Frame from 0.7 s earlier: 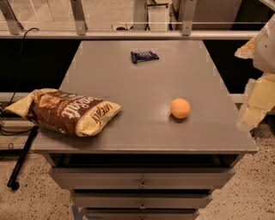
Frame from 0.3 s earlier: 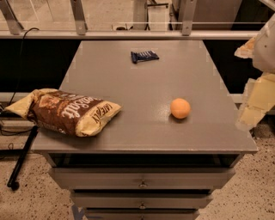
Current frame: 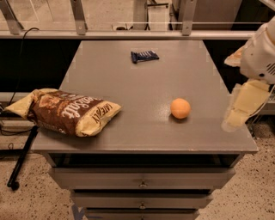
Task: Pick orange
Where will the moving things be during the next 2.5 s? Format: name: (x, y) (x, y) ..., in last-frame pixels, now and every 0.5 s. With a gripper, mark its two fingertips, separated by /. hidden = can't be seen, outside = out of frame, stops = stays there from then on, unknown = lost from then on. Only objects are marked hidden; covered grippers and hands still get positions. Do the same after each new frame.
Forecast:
orange: (180, 108) (180, 108) (180, 109) (179, 110) (178, 110) (177, 100)
robot gripper: (226, 129)/(225, 62) (202, 134)/(205, 77) (188, 132)/(192, 87) (179, 126)/(182, 95) (169, 120)/(173, 102) (170, 109)/(173, 91)

